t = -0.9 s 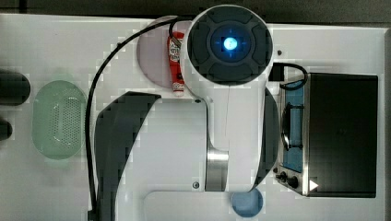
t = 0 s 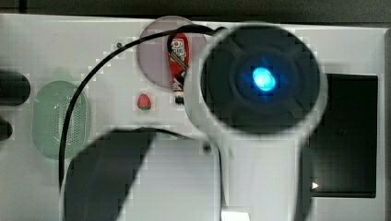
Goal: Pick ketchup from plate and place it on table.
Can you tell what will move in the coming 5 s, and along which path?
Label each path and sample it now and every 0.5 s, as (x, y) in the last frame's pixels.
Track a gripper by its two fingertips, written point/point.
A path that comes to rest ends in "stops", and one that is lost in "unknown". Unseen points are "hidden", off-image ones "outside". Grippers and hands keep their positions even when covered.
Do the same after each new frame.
gripper: (226, 122)/(192, 89) (212, 97)/(186, 74) (205, 85)/(180, 72) (202, 71)/(177, 66) (193, 67)/(169, 65) (187, 65)/(169, 65) (188, 62)/(171, 62) (191, 61)/(170, 58) (209, 68)/(183, 63) (231, 112)/(207, 105) (220, 140)/(201, 135)

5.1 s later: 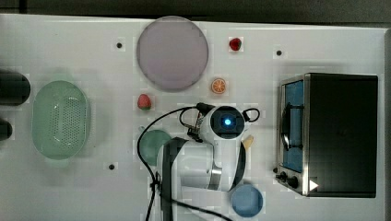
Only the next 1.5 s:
gripper: (217, 142)/(200, 137) (220, 141)/(196, 134) (219, 134)/(192, 122) (231, 126)/(195, 97)

